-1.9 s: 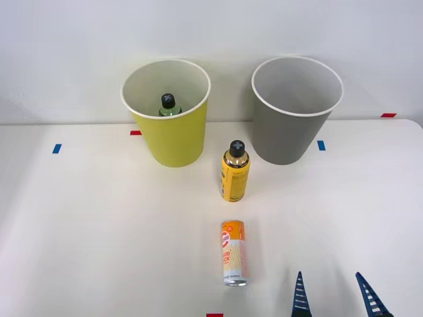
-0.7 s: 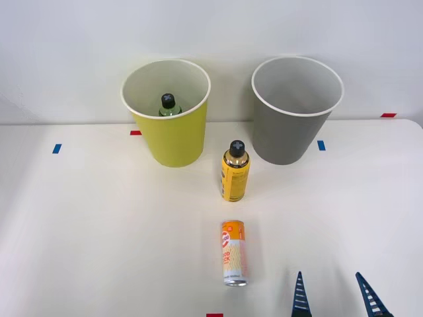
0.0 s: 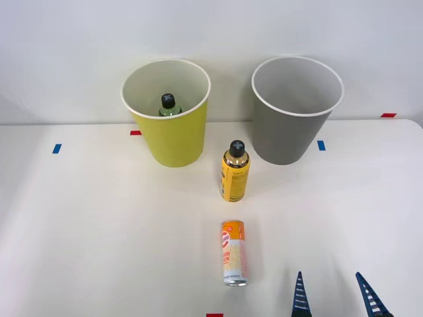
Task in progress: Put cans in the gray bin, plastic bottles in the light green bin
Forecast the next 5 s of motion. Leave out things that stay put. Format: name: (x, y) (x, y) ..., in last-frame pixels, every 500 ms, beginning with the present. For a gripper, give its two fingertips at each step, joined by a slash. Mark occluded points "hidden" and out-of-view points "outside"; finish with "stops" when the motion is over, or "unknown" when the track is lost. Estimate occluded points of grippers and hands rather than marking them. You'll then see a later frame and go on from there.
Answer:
robot's right gripper: (302, 275)/(356, 276) (302, 275)/(356, 276) (302, 275)/(356, 276) (302, 275)/(356, 276) (301, 281)/(353, 282) (307, 278)/(359, 276) (302, 273)/(350, 262) (297, 285)/(345, 277) (274, 271)/(318, 264) (254, 265)/(298, 259) (230, 259)/(273, 250)

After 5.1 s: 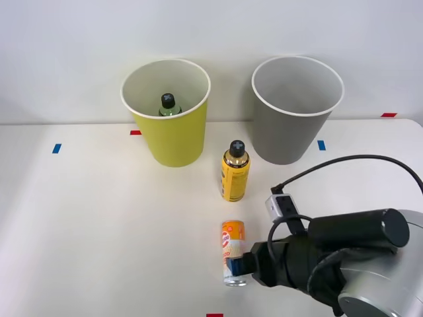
robot's right gripper: (230, 260)/(273, 252) (209, 249)/(252, 246) (212, 240)/(255, 236) (216, 243)/(260, 239) (216, 239)/(259, 238) (217, 242)/(260, 239) (214, 244)/(257, 242) (217, 245)/(260, 244) (214, 244)/(256, 243) (217, 244)/(252, 244) (231, 243)/(236, 243)

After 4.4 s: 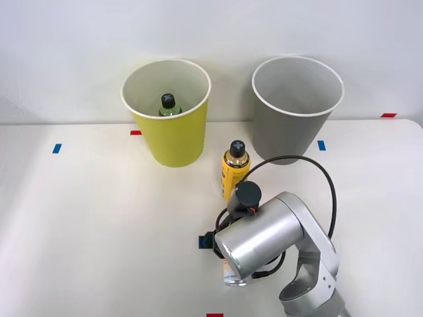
orange and white drink can: (234, 253) (238, 250) (242, 248) (247, 238) (257, 199) (268, 156) (296, 64) (305, 24) (304, 27) (308, 35) (291, 97)
robot's right gripper: (215, 244)/(255, 244) (229, 243)/(239, 243) (230, 238)/(231, 238) (241, 226)/(242, 226) (253, 196)/(254, 196) (259, 133)/(260, 133) (291, 33)/(292, 33) (308, 0)/(309, 0) (303, 9)/(304, 9) (308, 20)/(308, 20) (293, 16)/(328, 21)

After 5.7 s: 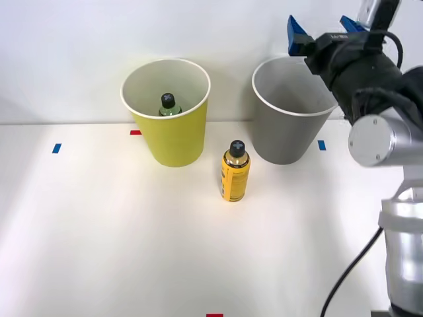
robot's right gripper: (295, 21)/(343, 21) (315, 40)/(369, 39) (333, 93)/(388, 95) (337, 157)/(391, 156) (338, 203)/(393, 202) (327, 214)/(379, 212) (320, 212)/(367, 214) (318, 233)/(365, 237) (311, 242)/(360, 244) (302, 260)/(356, 259) (293, 287)/(346, 286)

